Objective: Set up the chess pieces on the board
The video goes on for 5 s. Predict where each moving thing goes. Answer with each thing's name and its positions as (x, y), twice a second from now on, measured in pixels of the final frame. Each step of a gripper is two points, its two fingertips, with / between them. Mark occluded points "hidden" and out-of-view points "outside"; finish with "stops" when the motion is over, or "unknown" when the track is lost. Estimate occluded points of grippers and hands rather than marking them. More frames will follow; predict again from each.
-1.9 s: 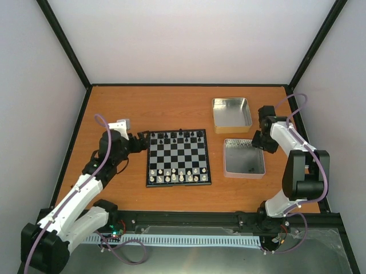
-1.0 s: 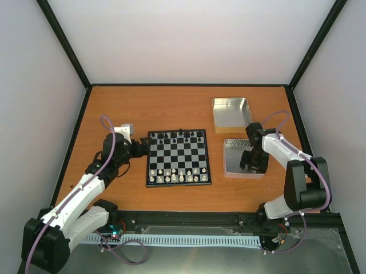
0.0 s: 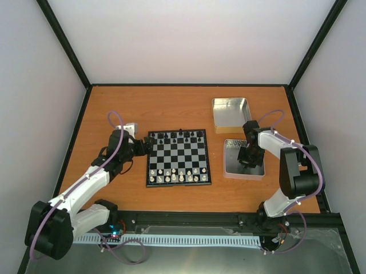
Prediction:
black chess pawn: (245, 167) hidden hidden (183, 144) (177, 142) (173, 144) (170, 146) (169, 147) hidden hidden hidden
left gripper: (153, 138)/(155, 143) (157, 136)/(161, 140) (159, 140)/(164, 143) (158, 148)/(166, 152) (159, 151)/(168, 154) (162, 148)/(169, 152) (165, 147)/(170, 150) (167, 147)/(170, 149) (165, 148)/(167, 151) (162, 150)/(163, 153) (160, 152)/(160, 155)
right gripper: (244, 166)/(247, 167) (236, 152)/(238, 153) (220, 144)/(221, 145) (194, 144)/(195, 143) (177, 142)/(178, 140) (173, 145)/(174, 143) (170, 146)/(171, 144) (169, 147)/(171, 144) (176, 149)/(177, 146) (185, 153)/(186, 148) (193, 156)/(194, 150)

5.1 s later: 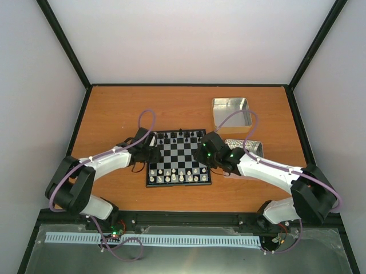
left gripper: (160, 152)/(160, 155) (162, 149)/(162, 152) (162, 146)/(163, 148) (162, 144)/(163, 146) (162, 144)/(163, 146) (161, 143)/(162, 146) (162, 144)/(163, 146) (163, 145)/(164, 147) (168, 139)/(169, 141) (169, 136)/(170, 138) (168, 135)/(169, 137)
right gripper: (194, 158)/(194, 151) (194, 158)/(194, 152) (194, 159)/(195, 153) (194, 159)/(195, 153) (195, 159)/(196, 153) (195, 159)/(196, 153) (193, 160)/(193, 153) (190, 160)/(188, 152) (182, 160)/(175, 150) (180, 159)/(173, 145) (176, 154)/(168, 141)

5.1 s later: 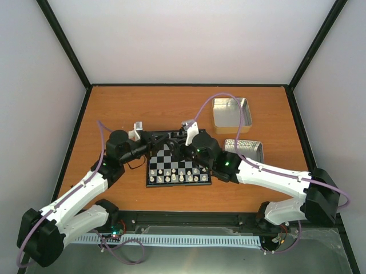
black chess pawn: (169, 136) (170, 136) (170, 136) (170, 135) hidden hidden hidden hidden (180, 141) stops
left gripper: (168, 135)/(169, 136) (168, 135)/(169, 136) (168, 133)/(169, 136) (165, 132)/(169, 135) (157, 134)/(163, 137) (149, 144)/(152, 146) (148, 146)/(151, 150) stops
right gripper: (174, 152)/(167, 140) (172, 147)/(168, 139) (171, 141)/(169, 137) (172, 138)/(171, 136) (177, 141)/(176, 139) (179, 140)/(179, 138) (179, 142)/(178, 140) (180, 142)/(179, 140) stops

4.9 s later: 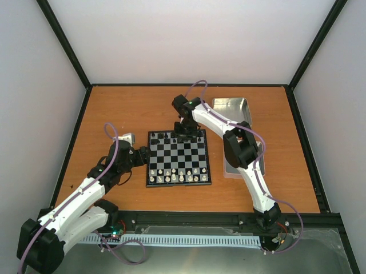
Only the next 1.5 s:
left gripper: (148, 147)/(150, 151) (148, 147)/(150, 151) (132, 141)/(145, 142) (110, 137)/(131, 137)
right gripper: (182, 141)/(178, 140) (183, 139)/(177, 138) (212, 141)/(210, 132) (244, 147)/(247, 131)

